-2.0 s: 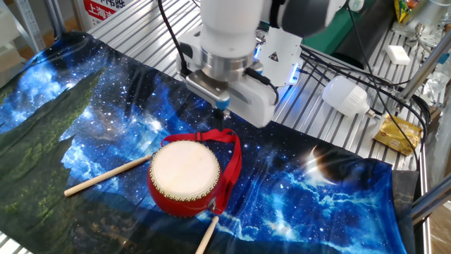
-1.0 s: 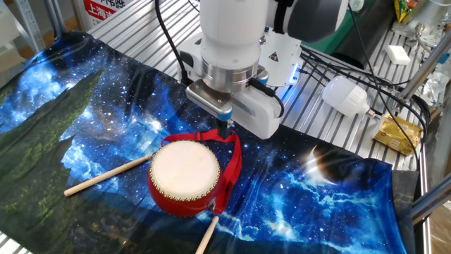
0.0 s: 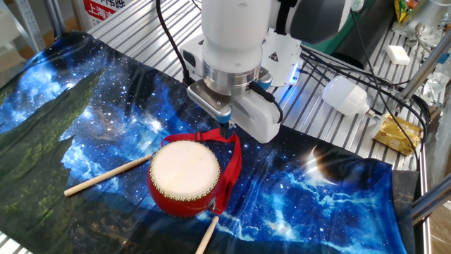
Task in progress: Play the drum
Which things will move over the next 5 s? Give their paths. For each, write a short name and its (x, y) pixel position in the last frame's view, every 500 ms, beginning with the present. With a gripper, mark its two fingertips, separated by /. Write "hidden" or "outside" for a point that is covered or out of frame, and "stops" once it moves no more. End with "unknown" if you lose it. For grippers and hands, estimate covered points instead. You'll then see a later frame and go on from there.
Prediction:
gripper: (225, 135)/(225, 135) (226, 135)/(226, 135) (227, 139)/(227, 139) (227, 155)/(227, 155) (225, 167)/(225, 167) (218, 187)/(218, 187) (213, 198)/(213, 198) (211, 204)/(211, 204) stops

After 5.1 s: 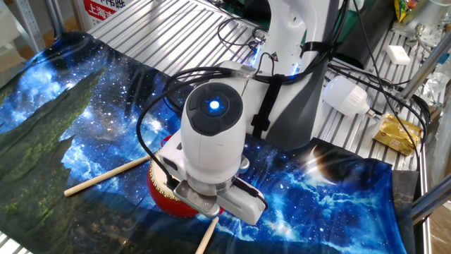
gripper: (210, 207)/(210, 207) (211, 210)/(211, 210) (209, 223)/(209, 223) (205, 236)/(205, 236) (203, 240)/(203, 240) (202, 250)/(202, 250) outside outside outside stops

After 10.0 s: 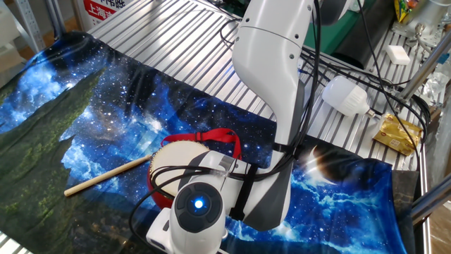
wooden drumstick: hidden hidden hidden hidden hidden hidden hidden (192, 226) (192, 226) (184, 225) (171, 222)
gripper: outside outside outside (194, 251)/(197, 253) (194, 242)/(197, 244) (191, 236)/(193, 238) (189, 232)/(191, 233) (188, 231)/(190, 233) (188, 230)/(190, 232) (183, 227)/(186, 229) (167, 218)/(169, 220)

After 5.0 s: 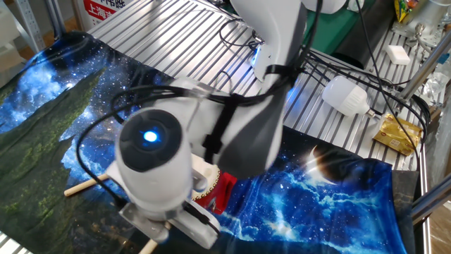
wooden drumstick: (171, 222) (154, 213) (150, 205) (151, 201) (152, 197) stops
gripper: (168, 219)/(170, 221) (156, 213)/(158, 214) (146, 204)/(149, 206) (149, 202)/(151, 204) (149, 199)/(151, 200) (150, 198)/(152, 199) (154, 197)/(157, 199) (151, 200)/(154, 201) stops

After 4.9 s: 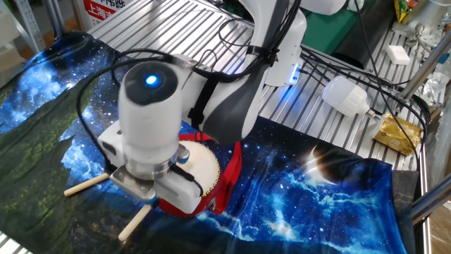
wooden drumstick: (155, 197) (156, 195) (165, 195) (181, 201) (190, 206) (199, 213) (205, 219) (210, 228) hidden hidden hidden
gripper: (151, 202)/(154, 203) (152, 197)/(155, 199) (159, 196)/(161, 197) (174, 201)/(176, 203) (189, 210)/(192, 212) (195, 215)/(198, 216) (199, 220)/(201, 222) (206, 230)/(208, 231) (206, 239)/(209, 240) (204, 246)/(207, 247) (203, 249)/(206, 250)

